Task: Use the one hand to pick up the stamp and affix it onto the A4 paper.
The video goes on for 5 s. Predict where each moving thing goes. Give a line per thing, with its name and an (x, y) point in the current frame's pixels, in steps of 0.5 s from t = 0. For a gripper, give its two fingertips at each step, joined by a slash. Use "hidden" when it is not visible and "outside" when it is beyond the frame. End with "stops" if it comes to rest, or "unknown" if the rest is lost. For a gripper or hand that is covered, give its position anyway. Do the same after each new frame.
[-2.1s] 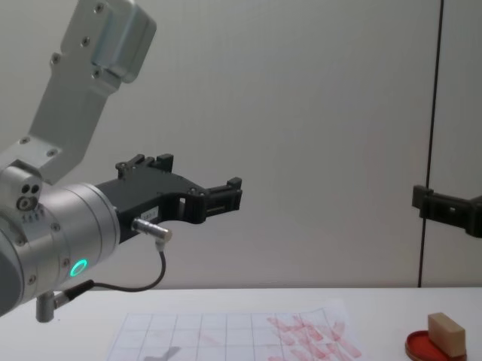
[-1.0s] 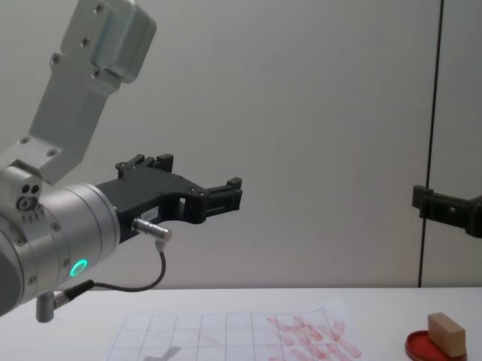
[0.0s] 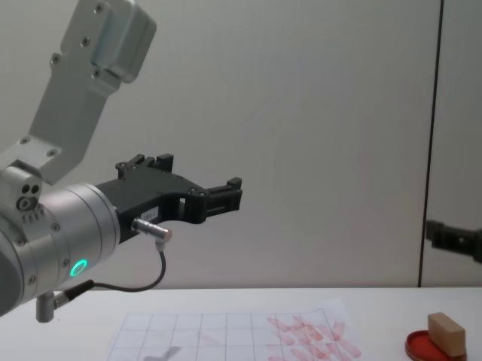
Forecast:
wooden block stamp: (447, 335) (447, 335) (447, 335) (447, 335) (447, 335) (446, 327) (443, 316) (441, 322) (440, 336) (439, 343) (435, 337)
robot's right gripper: (431, 233)/outside (425, 274)/outside (413, 305)/(472, 295) (418, 325)/(464, 316) (436, 333)/(455, 329) (442, 330)/(456, 327) (437, 308)/(451, 305) (435, 321)/(449, 320) (434, 336)/(447, 334) (433, 350)/(447, 349) (432, 354)/(446, 352)

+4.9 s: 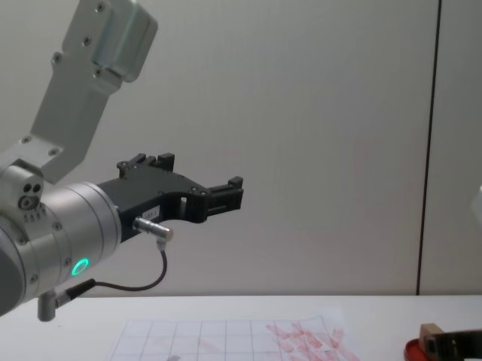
wooden block stamp: (438, 345) (426, 303) (381, 268) (338, 292) (321, 333) (319, 357) (319, 359) (316, 359) (307, 359) (325, 329) (343, 297)
round red ink pad: (435, 356) (428, 343) (427, 342) (427, 343) (427, 343) (427, 343) (426, 347) (423, 350) (425, 343) stops
white gridded A4 paper: (236, 353) (236, 345) (236, 345) (236, 346) (236, 346) (236, 346) (236, 350) (233, 353) (226, 342) stops
robot's right gripper: (432, 355)/(446, 353) (425, 313)/(438, 311) (376, 260)/(389, 257) (330, 290)/(343, 287) (315, 339)/(328, 335) outside outside outside outside (295, 352)/(308, 347) (310, 287)/(323, 284)

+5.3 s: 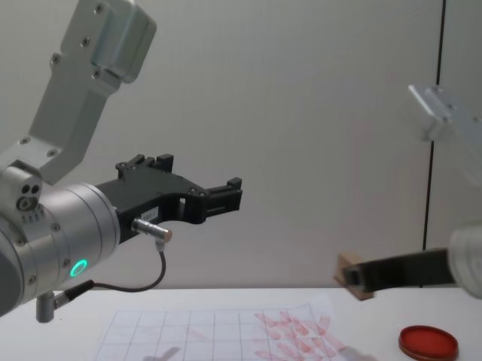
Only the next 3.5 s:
wooden block stamp: (355, 276) (387, 288) (412, 302) (416, 306) (422, 309) (427, 321) (428, 327) (428, 327)
robot's right gripper: (351, 280)/(364, 276) (408, 290)/(421, 287) (413, 305)/(426, 302) (408, 310)/(421, 308) (419, 311)/(432, 309) (420, 323)/(434, 320) (402, 318)/(442, 310) (397, 276)/(452, 262)

